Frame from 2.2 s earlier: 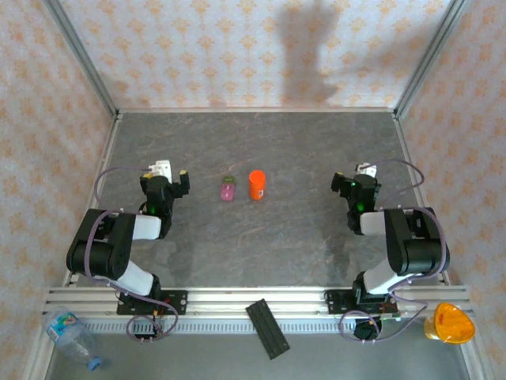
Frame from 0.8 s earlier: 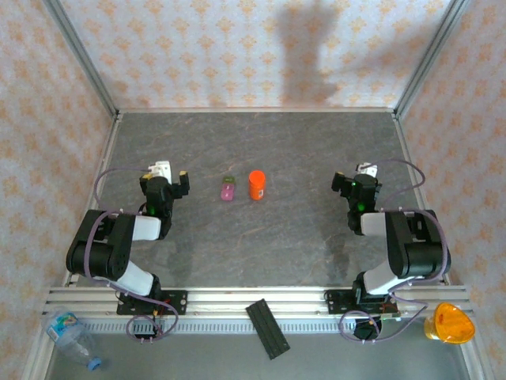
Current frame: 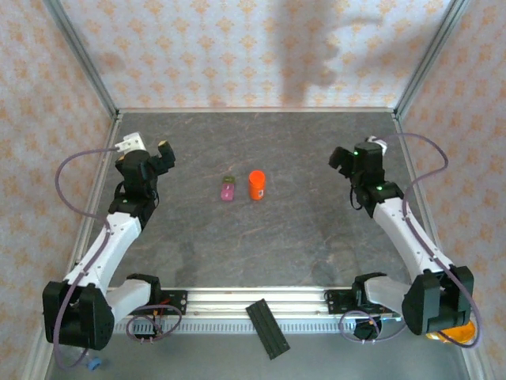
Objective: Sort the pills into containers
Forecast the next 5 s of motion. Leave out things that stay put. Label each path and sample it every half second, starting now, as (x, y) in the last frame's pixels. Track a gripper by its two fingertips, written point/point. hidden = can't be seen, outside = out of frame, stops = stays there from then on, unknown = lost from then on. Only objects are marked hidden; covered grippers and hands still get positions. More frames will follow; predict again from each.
pink and green pill organizer: (228, 189) (228, 189) (228, 189) (228, 189) hidden hidden hidden hidden (217, 178) stops
robot's left gripper: (131, 155)/(161, 144) (163, 176)/(190, 167) (179, 185)/(204, 176) (179, 181)/(204, 171) (150, 177)/(173, 162) (143, 176)/(166, 159) (141, 173)/(164, 156) (136, 174)/(157, 155) stops
robot's right gripper: (340, 154)/(365, 167) (276, 185)/(303, 186) (258, 187)/(286, 186) (240, 198)/(267, 193) (213, 200)/(239, 195) (210, 200)/(236, 196) (205, 197)/(230, 194) (185, 190)/(210, 187) (199, 160)/(224, 158) (203, 169)/(226, 167) (200, 180)/(223, 177)

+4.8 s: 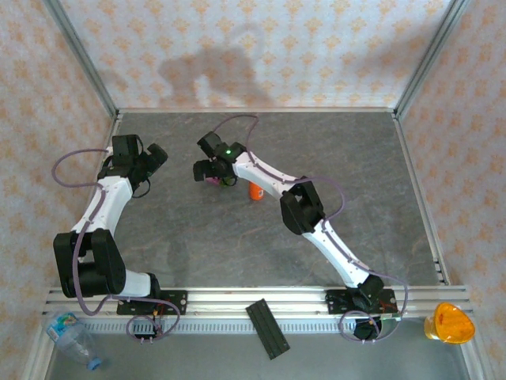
pink and green pill organizer: (217, 178) (210, 183) (212, 183) hidden hidden (225, 148) (228, 161) stops
robot's left gripper: (139, 175)/(159, 155) (140, 175)/(160, 155) (141, 174)/(160, 154) (142, 174)/(161, 154) (143, 175)/(161, 154) (164, 177)/(176, 156) (191, 157)/(198, 142) (210, 157)/(215, 145) (215, 162)/(220, 150) (219, 162)/(224, 150) (220, 160)/(225, 147)
robot's right gripper: (200, 176)/(223, 173) (199, 185)/(223, 180) (205, 182)/(227, 179) (209, 184)/(226, 182) (214, 184)/(223, 182) (209, 169)/(218, 167) (224, 174)/(233, 171) stops

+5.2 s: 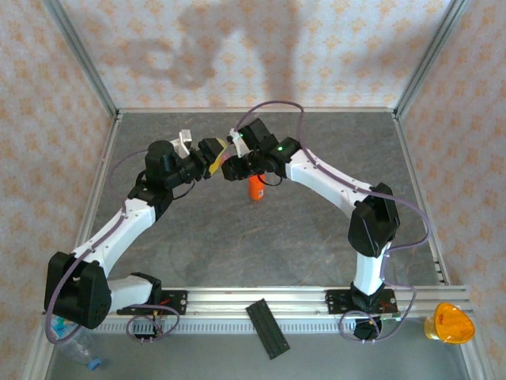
pink and green pill organizer: (231, 162) (232, 165) (232, 165) (232, 165) (232, 164) (233, 164) (231, 184) (233, 213) (245, 222) (248, 222) (249, 223)
robot's left gripper: (222, 157)/(226, 145) (216, 158)/(221, 145) (216, 160)/(222, 148) (220, 163)/(226, 150) (221, 162)/(228, 150) (225, 156)/(231, 143) (185, 149)/(194, 132) (179, 168)/(192, 151) (181, 176)/(194, 159) (183, 175)/(196, 159) (190, 178)/(204, 162)
robot's right gripper: (226, 173)/(234, 170) (227, 175)/(235, 172) (226, 175)/(235, 172) (226, 175)/(235, 172) (227, 175)/(236, 172) (226, 171)/(235, 169) (227, 186)/(235, 183) (238, 230)/(245, 224) (244, 233)/(254, 224) (252, 233)/(265, 221) (264, 226)/(281, 215)

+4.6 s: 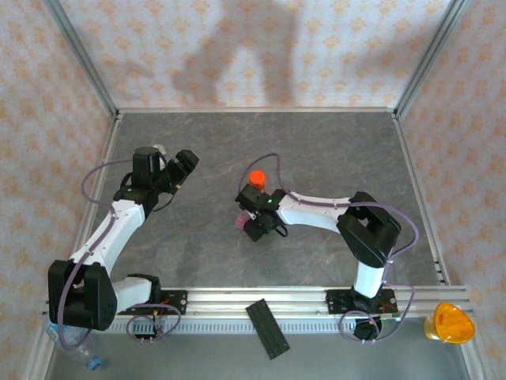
robot's left gripper: (184, 176)/(196, 159) (194, 182)/(209, 167) (203, 215)/(225, 210) (211, 228)/(234, 231) (214, 228)/(237, 233) (215, 226)/(238, 230) (213, 223)/(237, 227) (216, 224)/(239, 228) (218, 226)/(241, 230) (218, 225)/(241, 230) (219, 215)/(242, 219)
robot's right gripper: (254, 231)/(267, 220) (267, 221)/(286, 212) (265, 217)/(288, 219) (265, 216)/(288, 218) (265, 216)/(288, 218) (265, 215)/(288, 217) (262, 211)/(285, 214) (259, 216)/(282, 217) stops

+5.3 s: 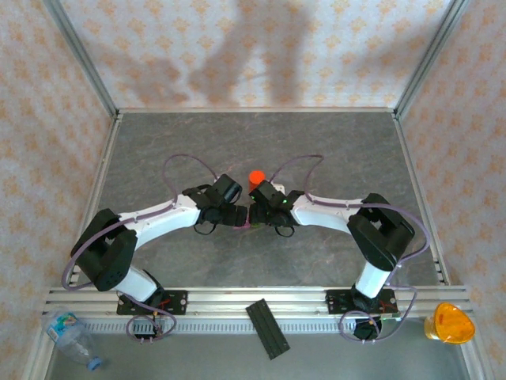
robot's left gripper: (216, 212)/(240, 216) (213, 210)/(237, 213) (215, 205)/(239, 207) (205, 214)/(229, 217) (205, 219)/(228, 221) (209, 206)/(233, 208) (213, 200)/(236, 202) (214, 201)/(237, 203) (210, 198)/(235, 199) (222, 207)/(244, 208) (233, 208)/(254, 210)
robot's right gripper: (256, 216)/(278, 217) (255, 215)/(277, 217) (254, 215)/(276, 217) (253, 215)/(275, 217) (253, 215)/(275, 217) (253, 215)/(275, 217) (253, 216)/(275, 217) (253, 216)/(275, 217) (255, 214)/(279, 214) (284, 216)/(308, 218) (288, 223)/(313, 226)

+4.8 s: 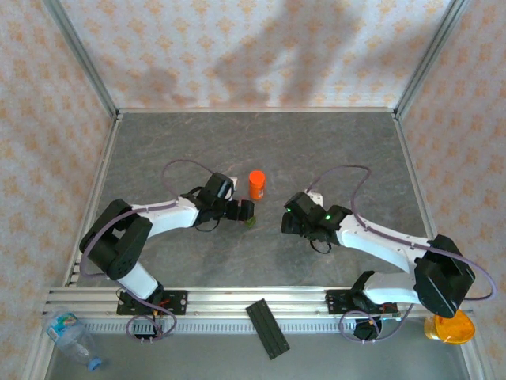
pink and green pill organizer: (244, 217) (246, 218) (260, 219) (274, 220) (278, 220) (282, 220) stops
orange pill bottle: (256, 185) (256, 185) (256, 185) (256, 185) (256, 185) (256, 185) (256, 185) (256, 185) (256, 185) (259, 180) (272, 155)
robot's left gripper: (229, 208)/(251, 210) (237, 216)/(258, 218) (248, 219)/(269, 220) (261, 222)/(282, 224) (271, 221)/(291, 223) (274, 218)/(295, 220) (237, 178)/(261, 176) (193, 158)/(217, 147) (191, 170)/(212, 157) (197, 174)/(217, 160) (202, 168)/(223, 157)
robot's right gripper: (289, 223)/(314, 226) (288, 224)/(312, 227) (300, 215)/(324, 220) (305, 212)/(329, 218) (307, 211)/(331, 217) (308, 203)/(333, 210) (295, 165)/(324, 174) (253, 167)/(279, 167) (248, 179)/(272, 175) (249, 184)/(262, 181) (257, 170)/(269, 170)

